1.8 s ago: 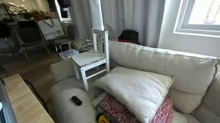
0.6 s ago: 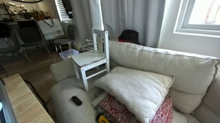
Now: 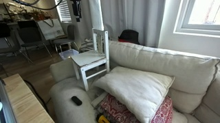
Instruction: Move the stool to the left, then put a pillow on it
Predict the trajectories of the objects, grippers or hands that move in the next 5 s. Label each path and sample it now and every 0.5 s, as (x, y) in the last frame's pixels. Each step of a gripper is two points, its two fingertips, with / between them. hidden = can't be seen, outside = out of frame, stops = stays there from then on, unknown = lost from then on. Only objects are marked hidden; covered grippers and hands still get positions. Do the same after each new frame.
small white wooden chair: (92, 59) (92, 59) (92, 59) (92, 59) (92, 59) (92, 59) (92, 58) (91, 57) (89, 55) (87, 53) (86, 54)
gripper: (79, 22)/(80, 18) (81, 23)/(83, 18) (89, 30)/(92, 24) (91, 32)/(95, 26) (93, 35)/(96, 29) (96, 36)/(100, 31) (97, 35)/(99, 33) (93, 33)/(93, 32) (85, 31)/(85, 30) (83, 29)/(83, 28) (83, 32)/(83, 31)

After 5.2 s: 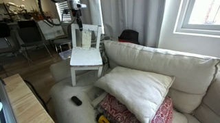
small white wooden chair: (86, 55) (84, 55) (83, 56) (82, 58) (81, 58) (80, 58) stops
gripper: (82, 32)/(81, 31) (78, 31)/(77, 31) (76, 31)/(74, 31) (76, 30)/(73, 31) (81, 25)/(75, 27) (94, 20)/(90, 22) (96, 21)/(93, 24) (108, 40)/(105, 39) (110, 50)/(108, 48) (112, 61)/(110, 59) (114, 76)/(111, 70)

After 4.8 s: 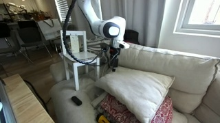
off-white pillow: (135, 90) (135, 90) (135, 90) (135, 90) (135, 90) (134, 89) (127, 82) (113, 68) (102, 52) (95, 43) (88, 39)
gripper: (114, 71)/(111, 66) (112, 81)/(111, 74) (110, 88)/(112, 78) (111, 89)/(115, 79) (114, 88)/(116, 82) (115, 84)/(115, 83) (115, 72)/(115, 71) (114, 56)/(113, 55) (108, 38)/(107, 38) (98, 28)/(98, 28) (93, 25)/(92, 25)

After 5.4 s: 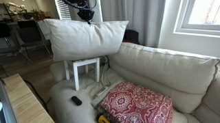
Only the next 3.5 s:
off-white pillow: (86, 40) (76, 33) (75, 42) (78, 56) stops
gripper: (90, 25)/(89, 26) (79, 17)/(78, 17) (73, 24)/(72, 24) (74, 27)/(73, 26) (80, 28)/(76, 28) (90, 30)/(80, 29) (89, 18)/(77, 15) outside

